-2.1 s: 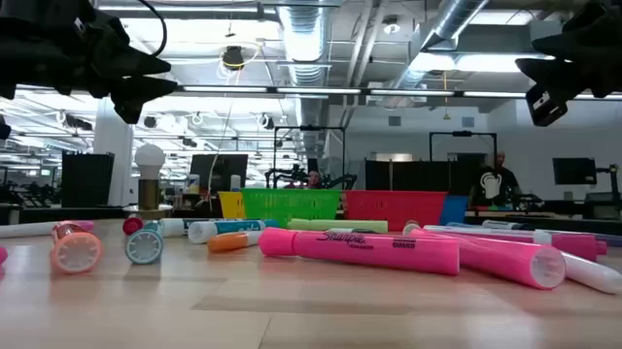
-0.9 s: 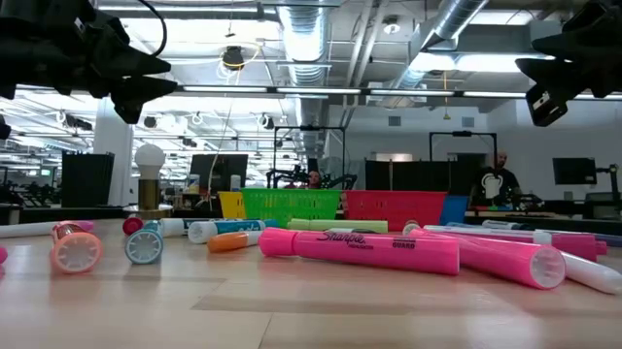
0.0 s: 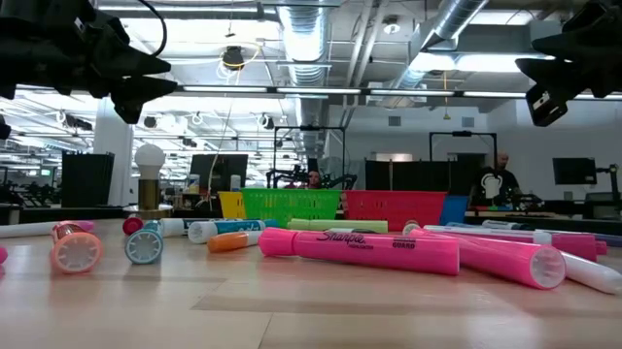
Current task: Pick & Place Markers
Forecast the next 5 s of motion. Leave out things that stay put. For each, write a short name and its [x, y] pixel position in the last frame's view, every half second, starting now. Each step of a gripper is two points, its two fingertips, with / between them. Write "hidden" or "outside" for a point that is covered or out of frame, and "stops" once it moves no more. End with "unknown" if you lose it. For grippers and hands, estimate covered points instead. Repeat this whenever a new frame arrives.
robot's right gripper: [530, 50]/[516, 65] [530, 49]/[516, 64] outside [589, 34]/[567, 52] outside outside outside outside outside outside outside

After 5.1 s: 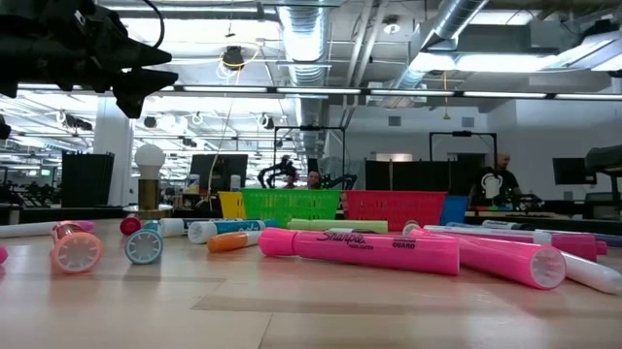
purple-capped marker: hidden hidden hidden hidden hidden hidden [612, 238] [584, 203] [519, 159] [454, 115] [415, 95]
white marker with magenta cap: [515, 239] [515, 239] [515, 239] [515, 239] [515, 239] [512, 239] [503, 238] [495, 238] stops
robot's left gripper: [180, 78]/[171, 61] [180, 77]/[172, 59] [180, 75]/[172, 58] [180, 75]/[172, 57] [180, 73]/[172, 56] [180, 73]/[172, 55] [180, 72]/[172, 55] [180, 72]/[172, 54] [180, 70]/[172, 52] [181, 67]/[172, 48] [181, 64]/[172, 45]
robot's right gripper: outside outside outside outside outside outside outside [619, 148]/[613, 149] [486, 59]/[484, 60] [439, 85]/[439, 85] [420, 97]/[421, 96]

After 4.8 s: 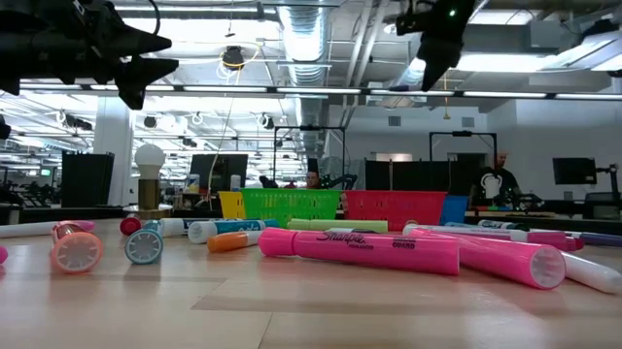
purple-capped marker: [415, 89] [415, 105] [419, 156] hidden hidden hidden hidden hidden hidden hidden hidden
robot's left gripper: [181, 65]/[172, 47] [181, 63]/[172, 44] [181, 60]/[172, 41] [181, 56]/[172, 38] [181, 55]/[172, 36] [181, 52]/[171, 33] [181, 51]/[171, 32] [180, 48]/[171, 29] stops
robot's right gripper: [424, 91]/[424, 90] [425, 109]/[425, 108] [421, 159]/[422, 158] [431, 191]/[431, 191] [426, 193]/[426, 192] [428, 203]/[428, 202] [428, 203]/[428, 203] [429, 203]/[429, 203] [434, 189]/[434, 188] [438, 100]/[438, 105] [529, 11]/[519, 25]

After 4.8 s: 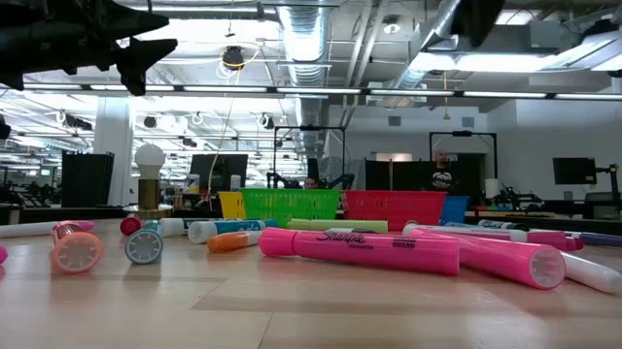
yellow-capped marker: hidden hidden hidden hidden hidden hidden hidden hidden hidden [612, 29] [588, 29]
robot's right gripper: [483, 36]/[478, 46] [620, 28]/[596, 45] outside outside outside outside outside outside outside outside [605, 28]/[596, 33]

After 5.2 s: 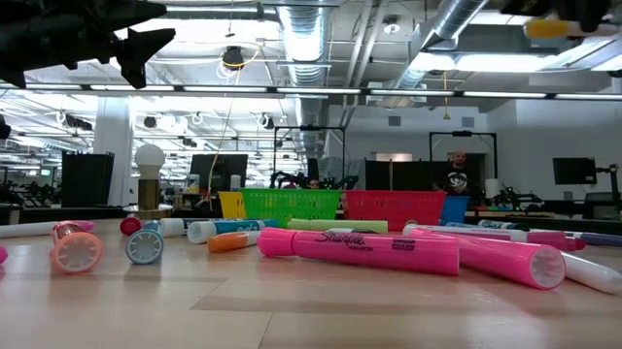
yellow-capped marker: [571, 29] [496, 78] [458, 123] [428, 155] [418, 172] [416, 175] hidden hidden hidden hidden hidden
robot's left gripper: [179, 33]/[168, 12] [178, 31]/[168, 11] [178, 29]/[167, 9] [177, 25]/[166, 5] [176, 23]/[166, 3] [176, 21]/[165, 0] [176, 20]/outside [175, 17]/outside stops
robot's right gripper: [582, 35]/[576, 39] [499, 83]/[496, 85] [463, 128]/[462, 128] [432, 166]/[431, 166] [422, 179]/[421, 178] [420, 178]/[420, 178] [424, 192]/[423, 192] [424, 207]/[424, 207] [422, 211]/[422, 211] [421, 204]/[421, 204] [432, 122]/[430, 128]

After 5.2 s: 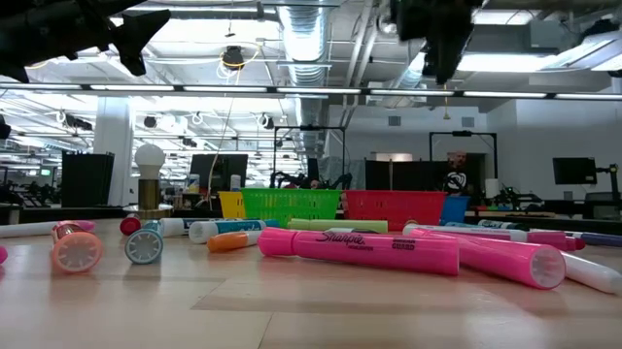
robot's right gripper: [445, 71]/[442, 81] outside outside outside outside [554, 112]/[580, 120] outside outside outside outside outside

